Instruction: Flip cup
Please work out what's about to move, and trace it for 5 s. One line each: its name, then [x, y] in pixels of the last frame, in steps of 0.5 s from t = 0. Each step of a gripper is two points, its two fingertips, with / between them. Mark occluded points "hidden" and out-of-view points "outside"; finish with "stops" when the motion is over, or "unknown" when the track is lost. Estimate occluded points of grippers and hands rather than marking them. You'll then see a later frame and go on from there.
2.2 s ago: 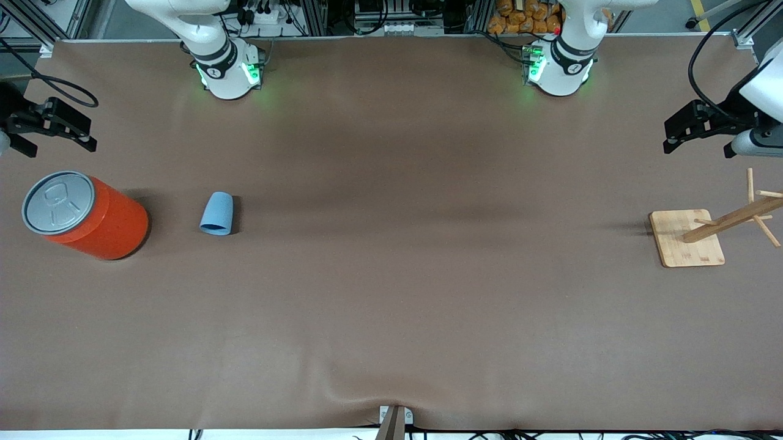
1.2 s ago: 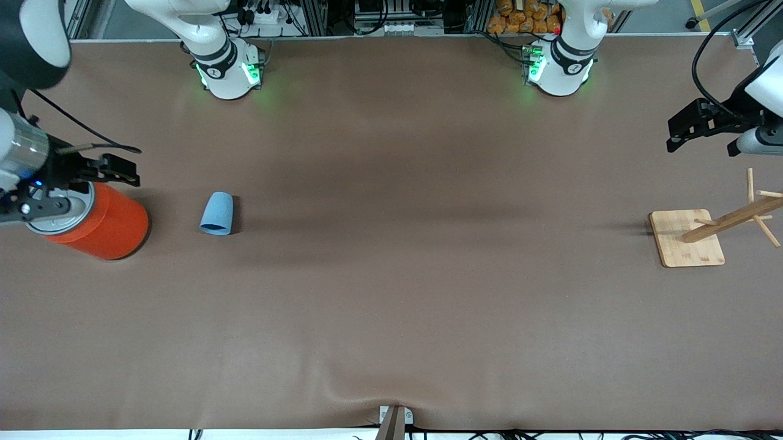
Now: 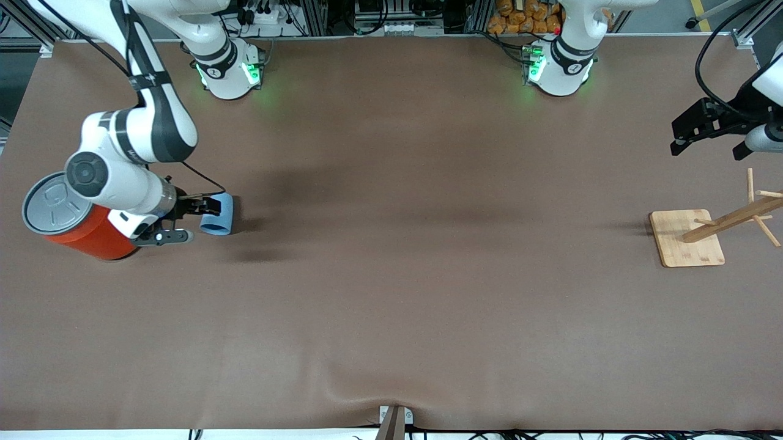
light blue cup: [218, 214] [218, 214] [218, 214] [228, 218] [311, 224] [394, 216] [411, 209] [409, 210] [407, 213] [406, 216] [406, 219]
robot's left gripper: [674, 152]/[732, 155] [679, 159]/[736, 162] [671, 183]/[727, 186] [638, 211]/[691, 217] [610, 227]/[659, 235] [560, 240]/[598, 246] [533, 243]/[561, 248] [518, 245]/[533, 251] [493, 234]/[502, 241] [472, 221]/[482, 230] [457, 217]/[465, 225]
robot's right gripper: [181, 215]/[215, 212] [195, 213]/[227, 211] [193, 215]/[223, 213] [211, 221]/[236, 217] [298, 224]/[323, 208] [383, 225]/[396, 202] [411, 222]/[416, 201] [407, 222]/[411, 201] [404, 228]/[409, 202] stops

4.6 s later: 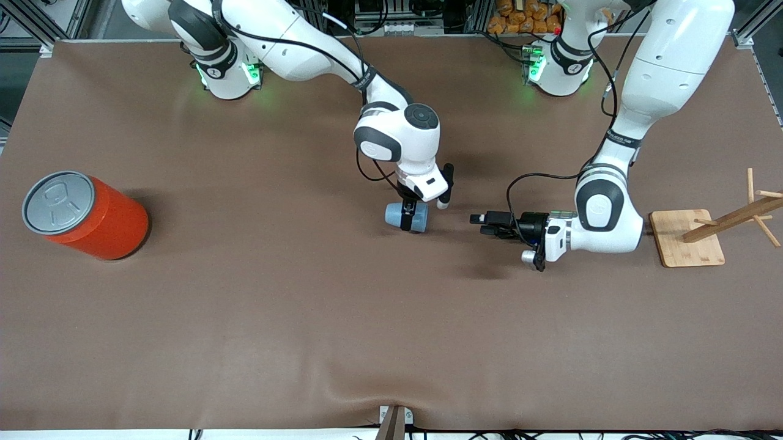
light blue cup: [406, 216] [406, 220] [407, 217] [410, 217] [416, 219] [422, 222] [481, 236] [549, 252] [566, 253] hidden [579, 253]
robot's left gripper: [470, 220]/[480, 229] [453, 216]/[461, 223] [432, 215]/[439, 222] [417, 210]/[423, 214] [404, 212]/[405, 212] [411, 222]/[413, 222] [476, 241]/[478, 241] [542, 254]/[544, 254] [552, 255]/[554, 255] [560, 259]/[567, 258] [558, 247]/[592, 245]
robot's right gripper: [406, 230]/[410, 204] [402, 233]/[411, 206] [341, 246]/[366, 217] [188, 263]/[235, 238] [98, 234]/[150, 223] [54, 179]/[104, 183] [65, 165]/[115, 168] [54, 156]/[106, 159] [54, 161]/[106, 162] [50, 159]/[103, 158] [43, 155]/[97, 154]

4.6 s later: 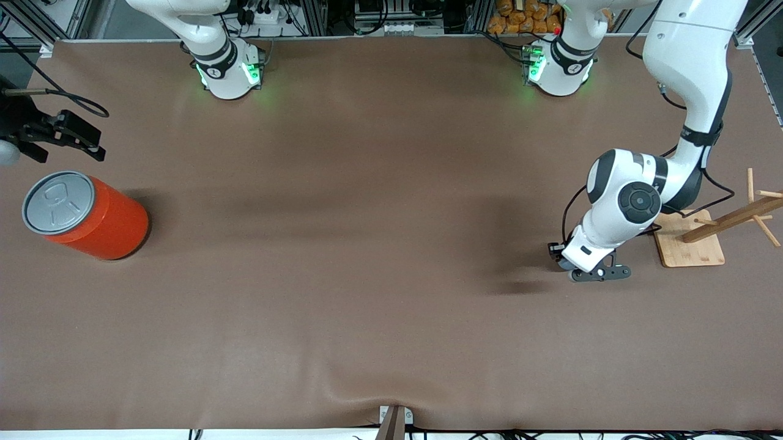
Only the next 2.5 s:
robot's left gripper: [557, 258]/[571, 257] [563, 242]/[604, 240] [592, 214]/[642, 211] [612, 183]/[665, 180] [635, 155]/[686, 153] [643, 142]/[696, 142]

